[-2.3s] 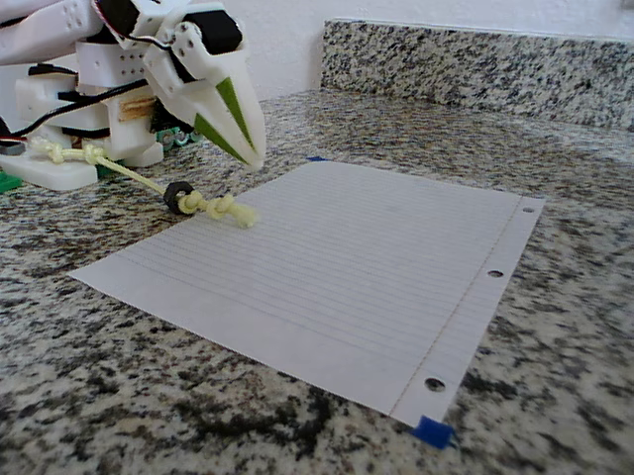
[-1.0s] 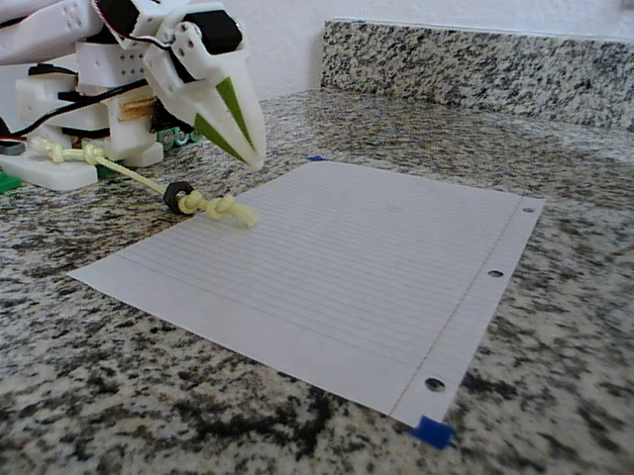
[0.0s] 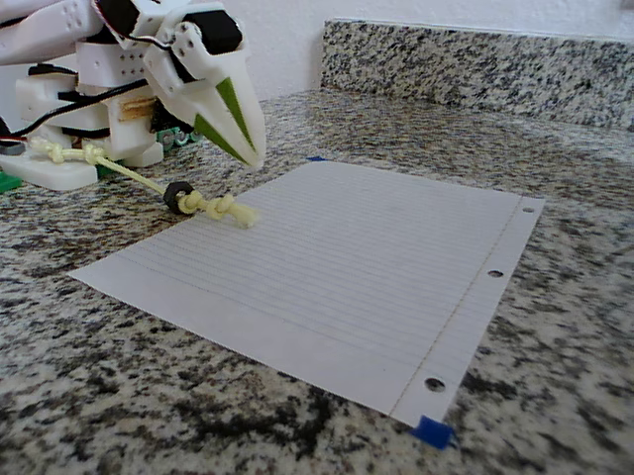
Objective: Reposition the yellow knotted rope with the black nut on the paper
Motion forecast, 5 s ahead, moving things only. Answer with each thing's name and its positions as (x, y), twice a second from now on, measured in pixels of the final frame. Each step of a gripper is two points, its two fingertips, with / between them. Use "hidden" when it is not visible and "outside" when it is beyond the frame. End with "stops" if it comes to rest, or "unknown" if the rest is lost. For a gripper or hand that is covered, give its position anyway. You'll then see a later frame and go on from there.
white and green gripper: (254, 169)/(262, 166) (263, 141)/(271, 137) (268, 122)/(275, 117) (252, 141)/(261, 140) (236, 160)/(246, 162) (227, 176)/(236, 181) (222, 188)/(230, 197) (217, 201)/(224, 212) (218, 208)/(225, 219) (224, 212)/(231, 220) (233, 204)/(241, 211)

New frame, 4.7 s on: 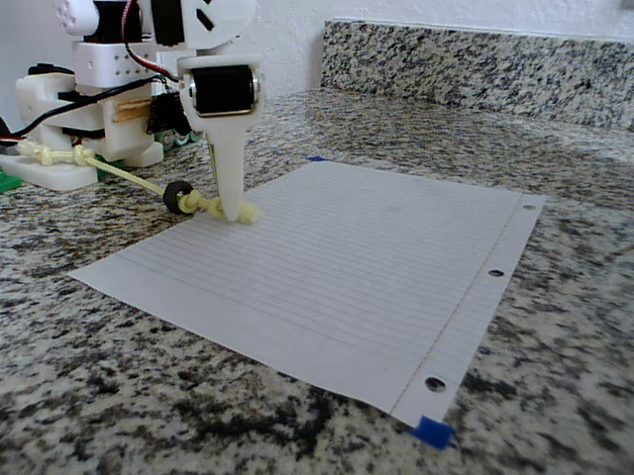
yellow knotted rope with black nut: (145, 183) (161, 184) (178, 185) (191, 170) (178, 153) (134, 172) (163, 187) (210, 200) (244, 205) (258, 199) (270, 195)
white and green gripper: (226, 214)/(233, 221) (238, 197)/(247, 204) (249, 181)/(262, 188) (246, 120)/(260, 124) (220, 44)/(235, 44) (197, 47)/(213, 49) (228, 72)/(245, 71) (274, 102)/(291, 96) (304, 122)/(326, 106) (312, 124)/(347, 92) (318, 121)/(354, 83)

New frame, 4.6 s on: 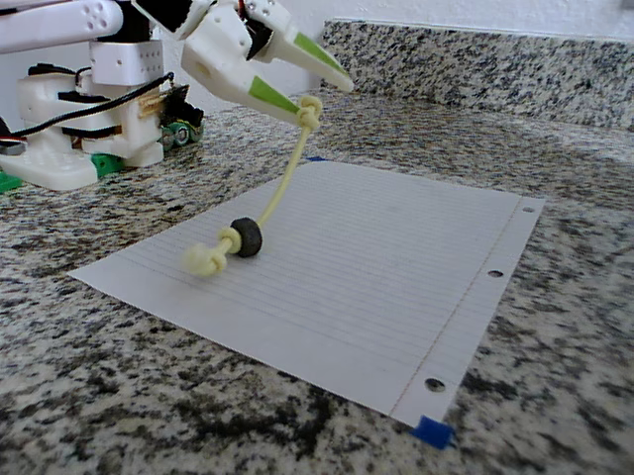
yellow knotted rope with black nut: (261, 198) (273, 194) (285, 190) (297, 210) (299, 216) (299, 216) (299, 216) (299, 216) (299, 216) (299, 216) (261, 190)
white and green gripper: (313, 125)/(351, 89) (320, 121)/(355, 82) (327, 117)/(359, 75) (345, 87)/(372, 36) (314, 103)/(354, 62) (271, 131)/(327, 106) (228, 160)/(301, 150) (222, 206)/(293, 197) (227, 256)/(291, 244) (225, 272)/(281, 264) (187, 196)/(234, 189)

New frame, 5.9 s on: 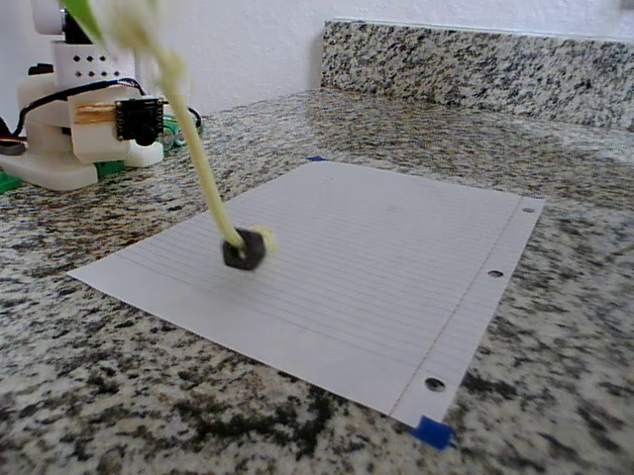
yellow knotted rope with black nut: (193, 144) (130, 108) (166, 109) (269, 134) (244, 138) (219, 143) (204, 149) (233, 160) (262, 171) (268, 184) (269, 197)
white and green gripper: (118, 58)/(150, 53) outside outside outside outside outside outside outside (346, 83)/(350, 71) (314, 106)/(319, 96) (274, 134)/(281, 126)

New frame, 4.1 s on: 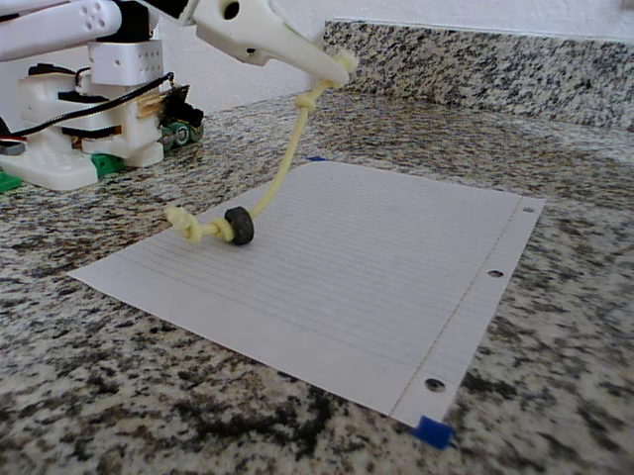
yellow knotted rope with black nut: (267, 173) (268, 187) (269, 200) (270, 211) (273, 212) (276, 212) (278, 214) (277, 218) stops
white and green gripper: (346, 83)/(350, 71) (306, 111)/(311, 102) (266, 140)/(273, 132) (233, 166)/(241, 160) (221, 184)/(234, 181) (210, 202)/(226, 201) (204, 207)/(222, 207) (217, 157)/(231, 151) (225, 135)/(236, 127) (224, 155)/(234, 149) (223, 176)/(232, 172)

